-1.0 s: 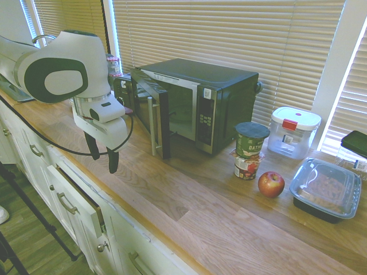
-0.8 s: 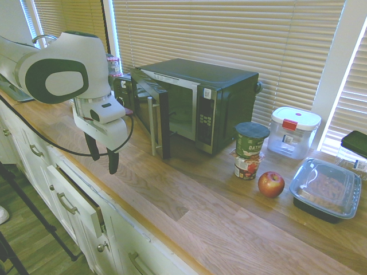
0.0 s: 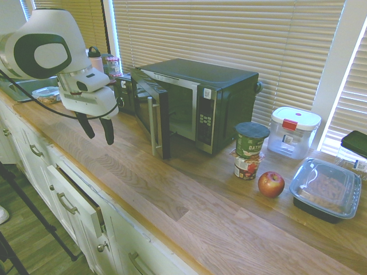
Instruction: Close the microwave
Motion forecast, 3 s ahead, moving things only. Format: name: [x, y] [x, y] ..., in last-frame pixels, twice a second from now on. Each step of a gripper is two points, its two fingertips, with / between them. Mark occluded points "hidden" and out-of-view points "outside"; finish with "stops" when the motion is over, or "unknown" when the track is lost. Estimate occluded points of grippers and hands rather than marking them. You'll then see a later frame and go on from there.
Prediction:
black microwave door: [150, 112] [150, 112] [152, 111] [161, 109] [164, 107] stops
gripper: [112, 143]/[94, 137] [128, 119]/[113, 115] [150, 112]/[136, 107] [168, 103]/[154, 100] [177, 103]/[164, 99] [170, 108]/[156, 103] [162, 129]/[146, 121]

